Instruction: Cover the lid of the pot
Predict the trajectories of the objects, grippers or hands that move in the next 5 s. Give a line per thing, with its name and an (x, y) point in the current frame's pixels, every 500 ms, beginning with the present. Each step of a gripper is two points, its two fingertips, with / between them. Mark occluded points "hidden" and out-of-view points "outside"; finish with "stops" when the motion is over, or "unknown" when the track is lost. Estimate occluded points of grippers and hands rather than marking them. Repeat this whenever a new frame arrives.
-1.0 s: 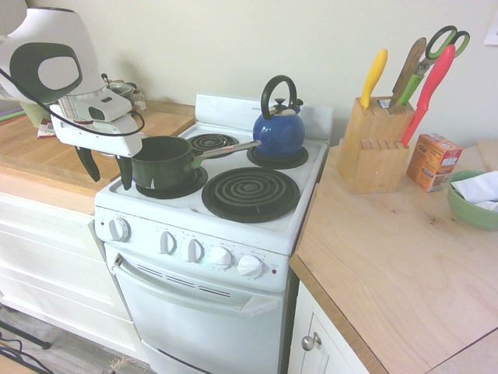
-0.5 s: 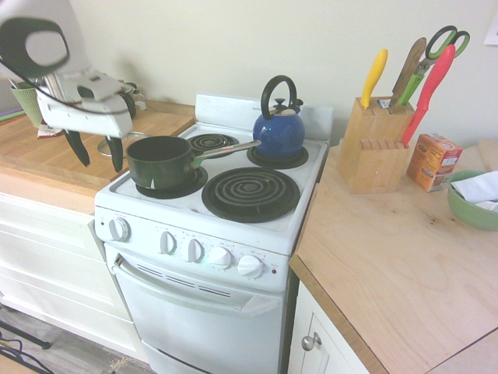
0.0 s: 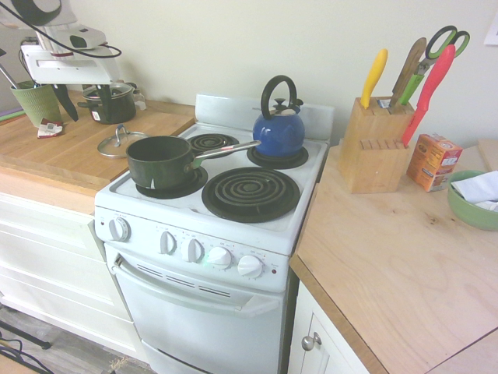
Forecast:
glass pot lid: (124, 144) (124, 144) (124, 144) (124, 144) (124, 144) (126, 132) (128, 116) (129, 88) (140, 98) (151, 125) (155, 138)
gripper: (107, 119)/(78, 118) (124, 117)/(97, 118) (140, 132)/(114, 133) (138, 135)/(113, 137) (131, 136)/(116, 137) (128, 136)/(124, 136) (129, 118)/(129, 118) (126, 74)/(126, 74) (141, 82)/(141, 82) (152, 111)/(152, 111) (155, 125)/(155, 125)

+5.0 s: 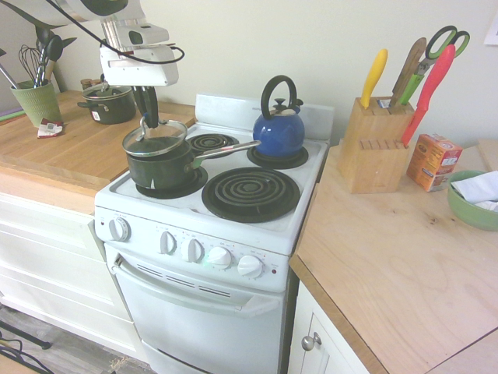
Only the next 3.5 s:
glass pot lid: (155, 138) (154, 144) (157, 137) (160, 135) (160, 143) (160, 142) (160, 142) (157, 148)
gripper: (155, 125)/(155, 125) (155, 131)/(155, 131) (157, 126)/(157, 126) (161, 124)/(161, 124) (162, 133)/(162, 133) (162, 129)/(162, 129) (160, 131)/(160, 131) (159, 137)/(159, 137)

